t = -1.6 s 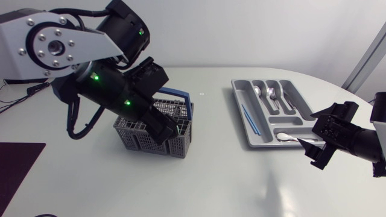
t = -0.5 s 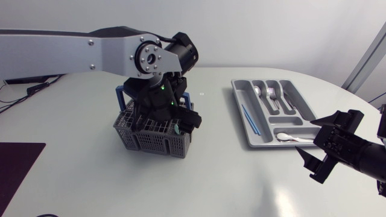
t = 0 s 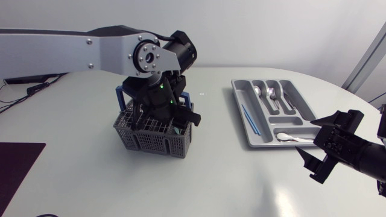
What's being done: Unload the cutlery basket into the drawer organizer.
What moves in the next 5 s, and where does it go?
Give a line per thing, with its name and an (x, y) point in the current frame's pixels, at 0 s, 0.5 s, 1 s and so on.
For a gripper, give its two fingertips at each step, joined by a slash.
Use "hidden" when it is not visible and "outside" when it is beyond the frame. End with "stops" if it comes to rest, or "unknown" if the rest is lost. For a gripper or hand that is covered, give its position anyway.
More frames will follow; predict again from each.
light green spoon: (178, 136) (178, 137) (177, 137) (177, 137) (179, 137) (182, 134) hidden (186, 105) (225, 112) (240, 126) (247, 125)
robot's left gripper: (165, 126)/(180, 132) (167, 127)/(175, 131) (168, 131)/(175, 134) (173, 134)/(174, 135) (174, 131)/(174, 132) (172, 124)/(172, 125) (162, 110)/(162, 110) (174, 93)/(174, 94) (213, 109)/(214, 109) (225, 122)/(225, 123) (230, 118)/(230, 118)
robot's right gripper: (294, 149)/(310, 124) (295, 150)/(310, 125) (295, 151)/(311, 126) (295, 153)/(311, 127) (295, 154)/(311, 128) (295, 154)/(312, 128) (293, 155)/(310, 128) (288, 138)/(312, 108) (273, 142)/(296, 111) (244, 135)/(263, 108) (236, 132)/(248, 115)

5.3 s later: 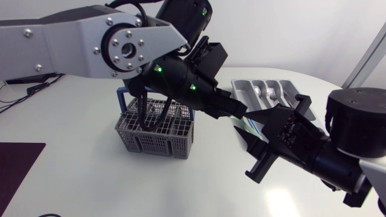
light green spoon: (247, 127) (248, 126) (250, 125) (253, 125) (276, 121) (293, 121) (295, 128) (297, 135) hidden hidden hidden
robot's left gripper: (230, 119)/(231, 119) (231, 119)/(231, 120) (231, 120)/(232, 121) (211, 105)/(237, 115) (173, 79)/(200, 86) (133, 84)/(158, 93) (119, 85)/(145, 93) (113, 86)/(139, 95) (93, 88)/(121, 98) (79, 112)/(107, 121) (75, 123)/(103, 132)
robot's right gripper: (234, 128)/(243, 116) (236, 125)/(239, 120) (237, 123)/(238, 121) (237, 128)/(239, 126) (268, 121)/(269, 120) (292, 123)/(293, 122) (297, 136)/(297, 135) (299, 138)/(299, 131) (273, 129)/(276, 106) (201, 147)/(201, 144) (182, 149)/(182, 149)

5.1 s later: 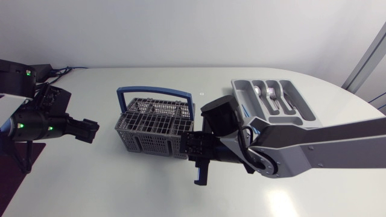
robot's left gripper: (74, 124)/(102, 132) (74, 124)/(101, 133) (74, 126)/(102, 135) (75, 126)/(102, 136) (74, 128)/(101, 137) (74, 128)/(101, 137) (73, 124)/(100, 133) (74, 127)/(101, 135) (72, 130)/(100, 137) (59, 127)/(90, 134) (53, 133)/(87, 137)
robot's right gripper: (183, 147)/(183, 147) (193, 137)/(193, 137) (195, 129)/(195, 129) (186, 145)/(186, 145) (186, 139)/(186, 139) (190, 135)/(190, 135) (231, 113)/(231, 112) (269, 117)/(294, 96) (312, 113)/(354, 100) (324, 120)/(371, 111) (310, 129)/(350, 125)

